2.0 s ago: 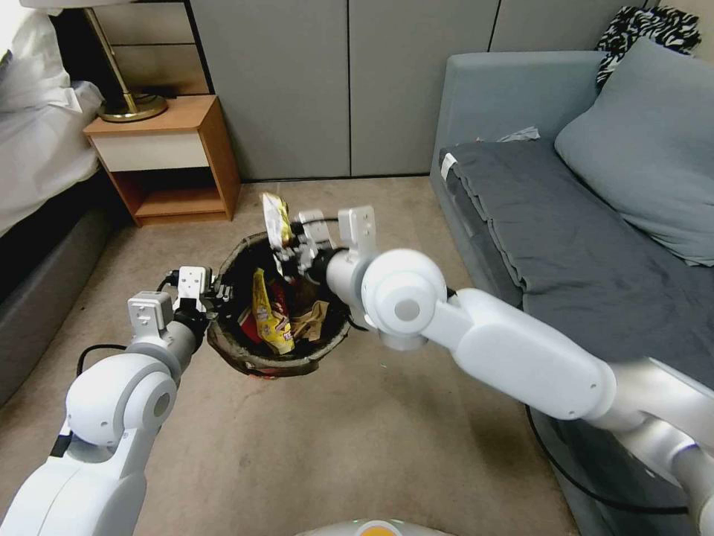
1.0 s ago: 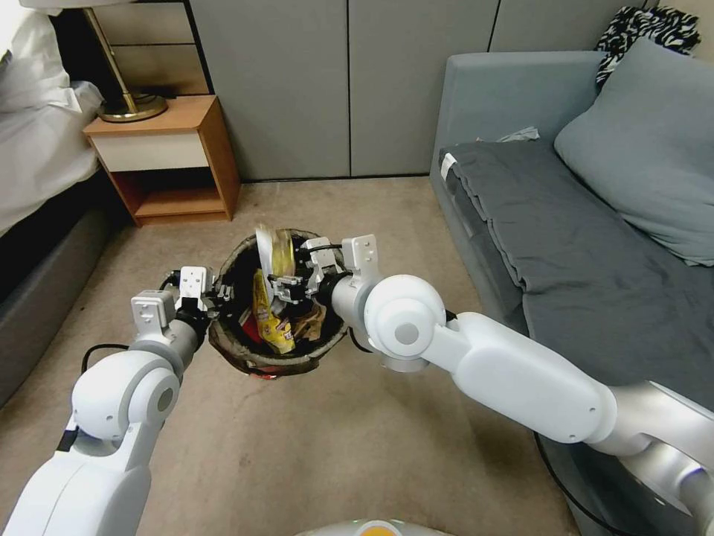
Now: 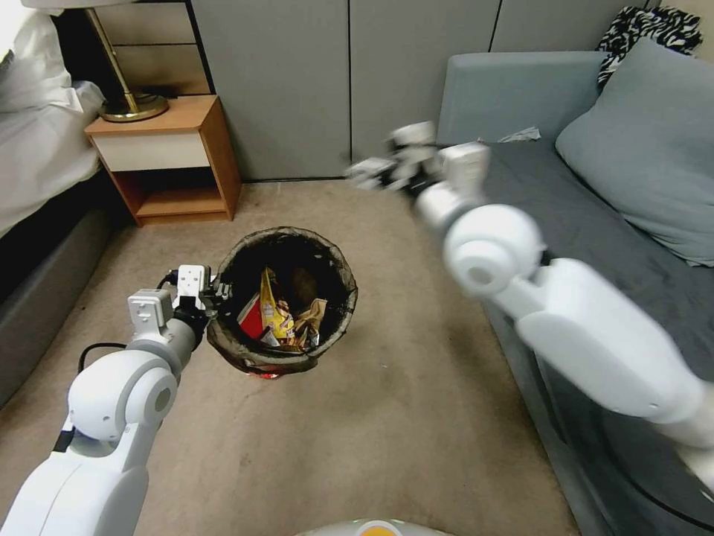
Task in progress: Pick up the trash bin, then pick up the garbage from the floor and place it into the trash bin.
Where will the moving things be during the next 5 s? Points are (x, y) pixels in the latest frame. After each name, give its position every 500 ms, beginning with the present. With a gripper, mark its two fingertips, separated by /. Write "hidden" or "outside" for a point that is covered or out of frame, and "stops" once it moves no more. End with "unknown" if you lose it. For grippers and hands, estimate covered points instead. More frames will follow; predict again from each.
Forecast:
crushed red and white paper cup: (258, 355) (258, 355) hidden hidden hidden hidden hidden (343, 340) (371, 339) (391, 340) (395, 341)
crumpled white tissue: hidden hidden hidden hidden hidden (347, 277) (372, 278) (403, 280) (436, 285) (461, 290) (465, 291)
robot's right gripper: (378, 156)/(325, 166) (619, 145)/(549, 149) (638, 209)/(567, 206) (624, 217)/(555, 214) (618, 220)/(551, 217) (616, 222)/(549, 219) (612, 224)/(547, 221) (608, 226)/(543, 223) (604, 228)/(540, 225) (601, 230)/(537, 228) (533, 222)/(482, 228)

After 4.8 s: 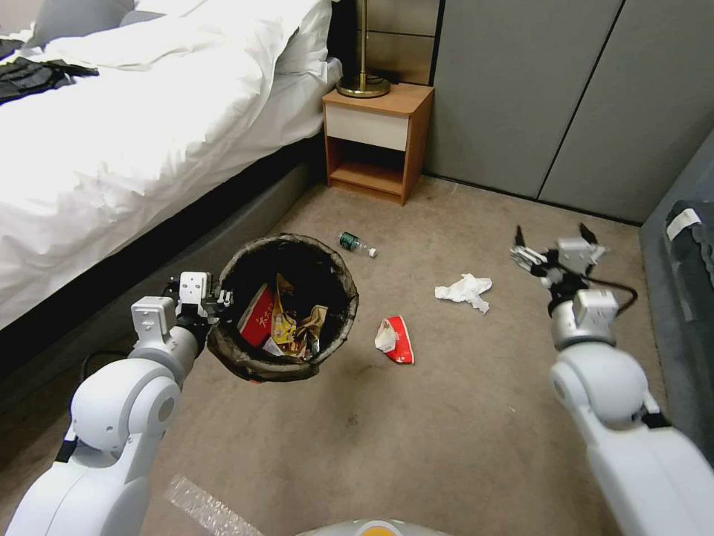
crushed red and white paper cup: (395, 341) (395, 341) (395, 341) (395, 341) (395, 341) (395, 341) (402, 321) (415, 289) (428, 256) (413, 188) (312, 177)
robot's right gripper: (580, 223)/(519, 226) (469, 241)/(430, 247) (404, 272)/(371, 279) (408, 310)/(376, 315) (406, 330)/(374, 337) (400, 340)/(371, 347) (395, 337)/(383, 340) (391, 340)/(391, 340) (399, 285)/(399, 285) (439, 195)/(439, 195) (299, 141)/(298, 141)

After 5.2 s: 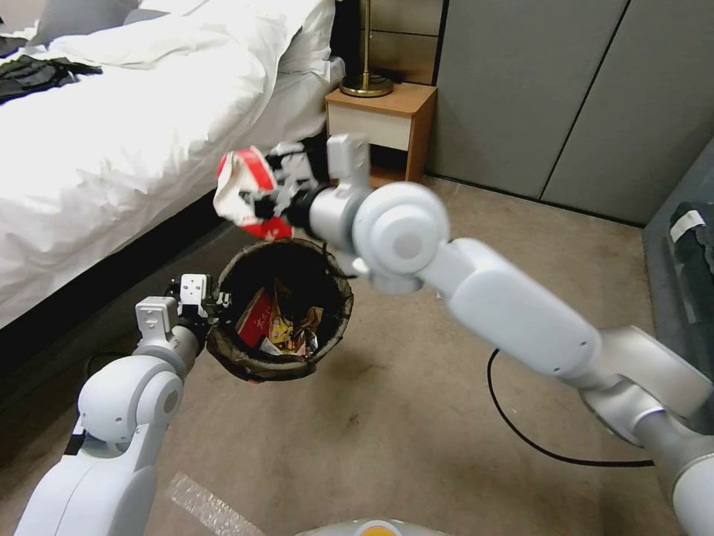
crushed red and white paper cup: (253, 194) (261, 229) (267, 267) (269, 311) (286, 326) (287, 323) (291, 328) (294, 334) stops
crumpled white tissue: (465, 291) (465, 291) (465, 291) (465, 291) (465, 291) (465, 291) (465, 291) (465, 291) (465, 291) (465, 291) (447, 287)
robot's right gripper: (245, 185)/(245, 185) (262, 245)/(262, 245) (256, 256)/(255, 256) (272, 250)/(245, 254) (305, 223)/(254, 227) (563, 122)/(502, 126) (653, 256)/(581, 244) (637, 264)/(567, 251) (624, 266)/(557, 253) (628, 270)/(560, 257) (627, 273)/(559, 260)

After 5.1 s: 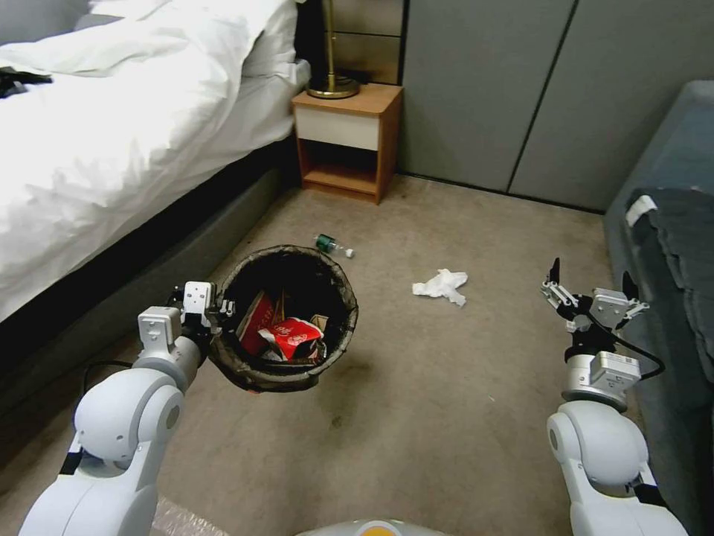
crumpled white tissue: (442, 286) (417, 281) (417, 281) (419, 289) (421, 302) (424, 323) (427, 343) (431, 369) (435, 397) (439, 421) (440, 425)
robot's right gripper: (627, 273)/(559, 260) (625, 272)/(558, 260) (620, 273)/(553, 262) (618, 270)/(551, 260) (618, 270)/(551, 260) (614, 271)/(548, 262) (615, 272)/(549, 262) (614, 273)/(549, 264) (611, 273)/(546, 264) (610, 272)/(545, 263) (548, 258)/(498, 259)

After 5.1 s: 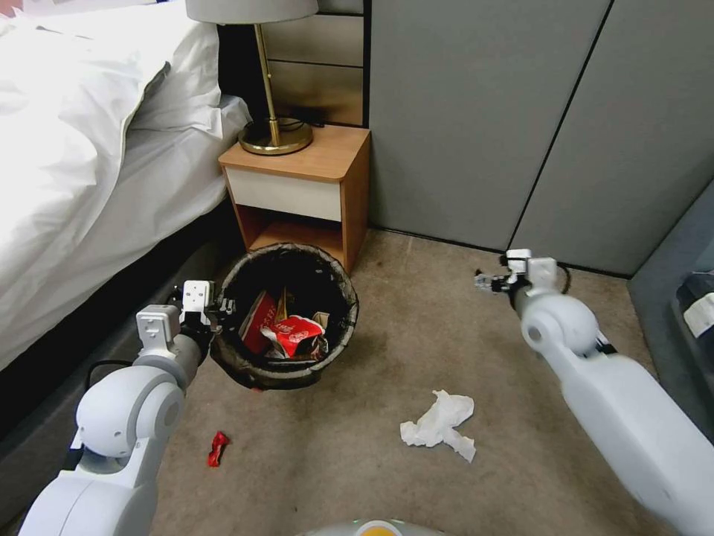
crumpled white tissue: (440, 425) (440, 425) (440, 425) (440, 425) (440, 425) (440, 425) (440, 425) (438, 425) (438, 426) (444, 419) (463, 363)
robot's right gripper: (524, 268)/(479, 269) (455, 290)/(419, 289) (445, 332)/(411, 330) (449, 362)/(413, 360) (451, 380)/(414, 378) (457, 400)/(420, 398) (468, 410)/(429, 408) (459, 410)/(429, 410) (453, 413)/(441, 412) (451, 406)/(451, 406) (487, 345)/(486, 345)

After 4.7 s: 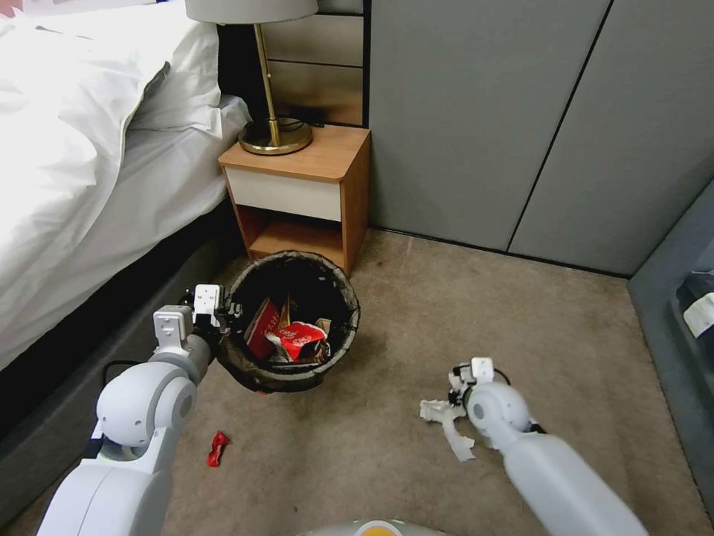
crumpled white tissue: (448, 415) (473, 328) (422, 222) (319, 195) (302, 261) (295, 283) (286, 296) (295, 310) (295, 309) stops
robot's right gripper: (457, 395)/(457, 395) (502, 305)/(502, 305) (448, 180)/(448, 180) (295, 169)/(295, 169) (304, 235)/(303, 235) (291, 254)/(291, 254) (294, 265)/(283, 268) (312, 260)/(277, 269) (315, 247)/(267, 258) (419, 144)/(369, 150) (592, 152)/(527, 158)

